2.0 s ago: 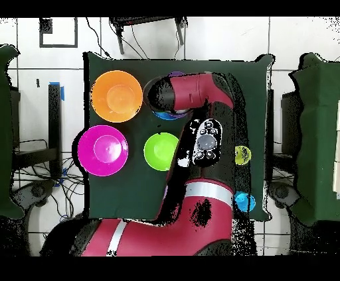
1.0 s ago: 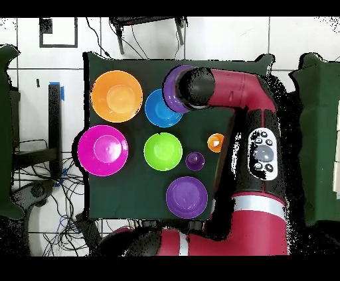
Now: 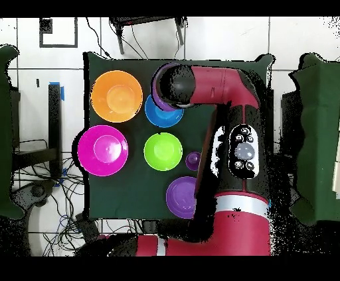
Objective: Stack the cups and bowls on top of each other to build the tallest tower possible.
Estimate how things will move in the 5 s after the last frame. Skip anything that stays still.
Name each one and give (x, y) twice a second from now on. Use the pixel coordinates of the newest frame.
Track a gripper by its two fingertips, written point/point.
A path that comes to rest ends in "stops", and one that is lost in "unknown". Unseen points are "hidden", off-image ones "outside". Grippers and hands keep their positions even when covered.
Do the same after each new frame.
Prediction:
purple bowl: (176, 87) (176, 87) (175, 90) (169, 99) (162, 101) (163, 102) (168, 102) (175, 102) (173, 102) (165, 103) (163, 103)
robot gripper: (176, 102)/(176, 107) (176, 103)/(176, 107) (175, 105)/(175, 110) (169, 113)/(169, 117) (162, 115)/(162, 119) (163, 116)/(163, 120) (169, 117)/(169, 121) (175, 117)/(175, 121) (173, 117)/(173, 121) (166, 117)/(166, 121) (164, 117)/(164, 121)

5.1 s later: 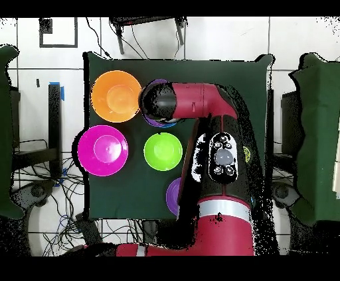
purple bowl: (163, 103) (168, 104) (170, 106) (168, 112) (168, 111) (168, 107) (168, 107) (168, 108) (167, 109) stops
robot gripper: (164, 117)/(164, 121) (168, 118)/(168, 123) (171, 120)/(171, 124) (169, 124)/(169, 128) (168, 123)/(168, 127) (168, 122)/(168, 126) (168, 122)/(168, 126) (166, 123)/(166, 127) (162, 124)/(162, 129) (158, 125)/(158, 130) (155, 125)/(155, 130)

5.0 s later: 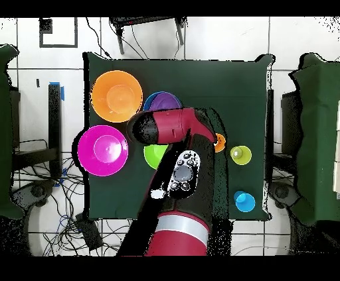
robot gripper: (155, 126)/(155, 130) (156, 120)/(156, 135) (159, 120)/(159, 136) (159, 120)/(159, 136) (162, 118)/(162, 134) (176, 114)/(176, 130) (178, 104)/(178, 121) (177, 100)/(177, 117) (181, 101)/(181, 118) (187, 104)/(189, 121) (191, 108)/(194, 124)

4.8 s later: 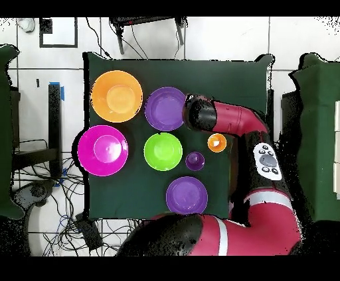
robot gripper: (191, 107)/(193, 124) (192, 110)/(195, 126) (194, 113)/(199, 129) (197, 116)/(202, 130) (193, 118)/(199, 133) (185, 119)/(190, 134) (184, 121)/(190, 136) (188, 125)/(193, 139) (189, 126)/(194, 140) (192, 128)/(197, 142) (190, 130)/(195, 144)

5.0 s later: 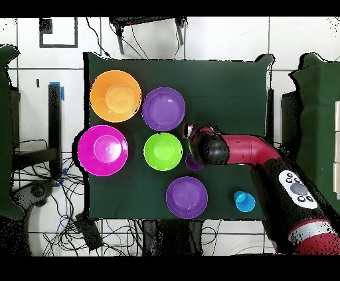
robot gripper: (190, 130)/(195, 144) (189, 130)/(194, 145) (189, 131)/(194, 145) (190, 133)/(195, 147) (190, 134)/(195, 148) (191, 135)/(196, 149) (192, 137)/(197, 151) (192, 139)/(198, 154) (193, 140)/(198, 155) (194, 141)/(199, 156) (196, 143)/(201, 157)

